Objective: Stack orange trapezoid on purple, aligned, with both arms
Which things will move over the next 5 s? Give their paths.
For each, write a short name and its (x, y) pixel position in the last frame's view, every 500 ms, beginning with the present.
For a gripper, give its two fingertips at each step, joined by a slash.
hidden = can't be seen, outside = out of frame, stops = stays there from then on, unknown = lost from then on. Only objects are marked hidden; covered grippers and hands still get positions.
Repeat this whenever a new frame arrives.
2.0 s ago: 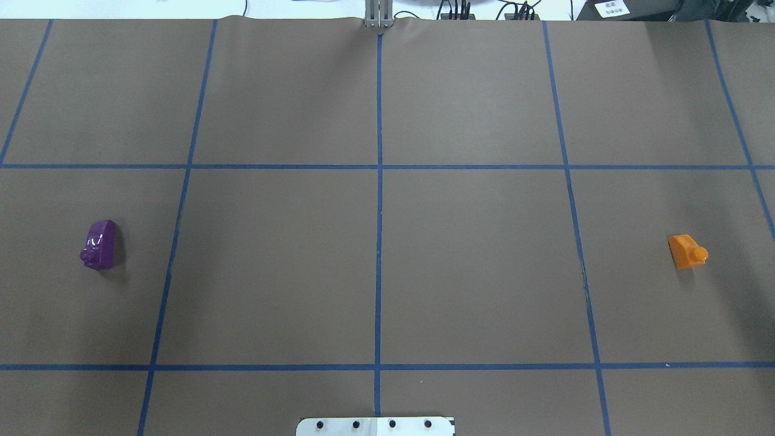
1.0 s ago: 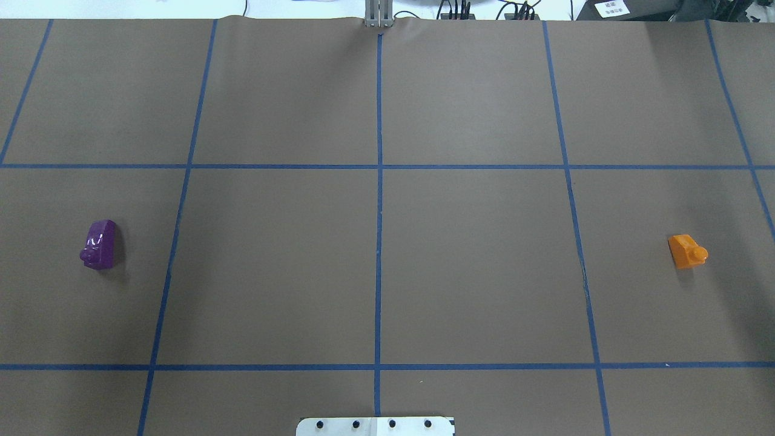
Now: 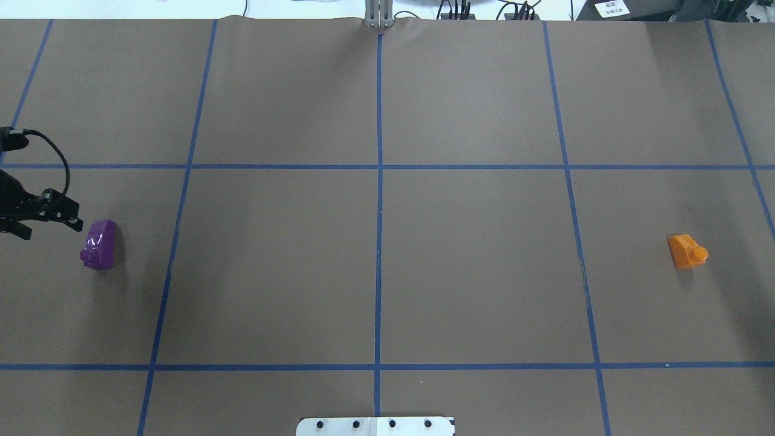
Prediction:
purple trapezoid block: (99, 245) (101, 245) (102, 245) (162, 243) (269, 241) (369, 246) (385, 244) stops
robot's left gripper: (29, 235)/(77, 228) (69, 256)/(116, 249) (81, 259)/(115, 254) (130, 238)/(147, 235) (273, 256)/(292, 255) (372, 258)/(389, 258) (378, 254)/(394, 254) (373, 251)/(390, 252) (373, 251)/(389, 251) (372, 251)/(389, 251) (356, 238)/(400, 237)

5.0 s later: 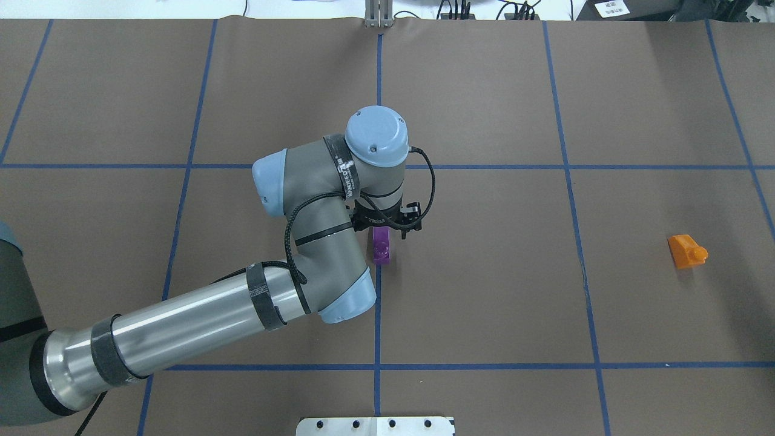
orange trapezoid block: (688, 252) (688, 252) (688, 252) (688, 252) (687, 250) (680, 240) (673, 230) (595, 214) (488, 222) (404, 229) (378, 236)
robot's left gripper: (356, 235)/(400, 234) (353, 216)/(401, 214) (351, 212)/(399, 210) (351, 212)/(399, 210) (351, 212)/(399, 209) (350, 212)/(398, 209) (343, 212)/(391, 209) (273, 220)/(322, 218) (193, 219)/(242, 224) (148, 215)/(197, 223) (135, 216)/(184, 224)
robot's right gripper: outside (714, 210)/(756, 209) (661, 228)/(703, 228) (661, 239)/(703, 238) (662, 256)/(702, 253) (669, 262)/(689, 260) (655, 242)/(671, 241) (575, 219)/(591, 218) (450, 232)/(467, 231) (382, 235)/(399, 234) (364, 242)/(381, 241)

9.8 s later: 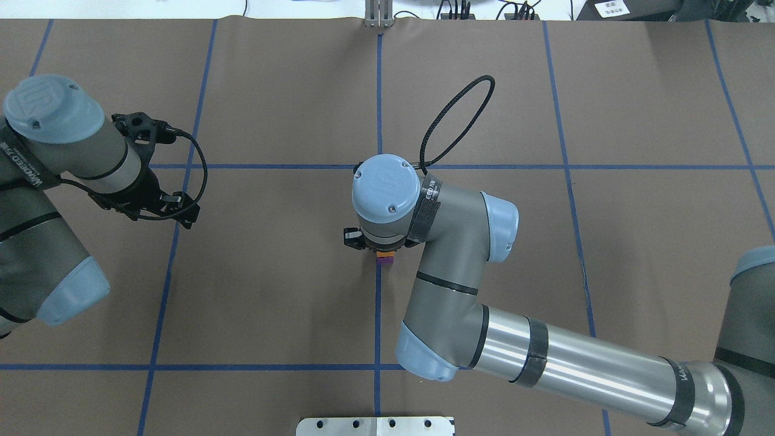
robot's left gripper: (139, 216)/(188, 224) (140, 215)/(189, 223) (141, 215)/(191, 222) (142, 215)/(192, 221) (142, 215)/(191, 222) (135, 212)/(185, 219) (53, 187)/(103, 198) outside outside outside outside
robot's right gripper: (375, 248)/(392, 247) (376, 250)/(393, 249) (373, 252)/(390, 251) (370, 249)/(391, 248) (357, 242)/(403, 241) (409, 230)/(458, 230) (559, 199)/(608, 194) (738, 185)/outside outside outside outside

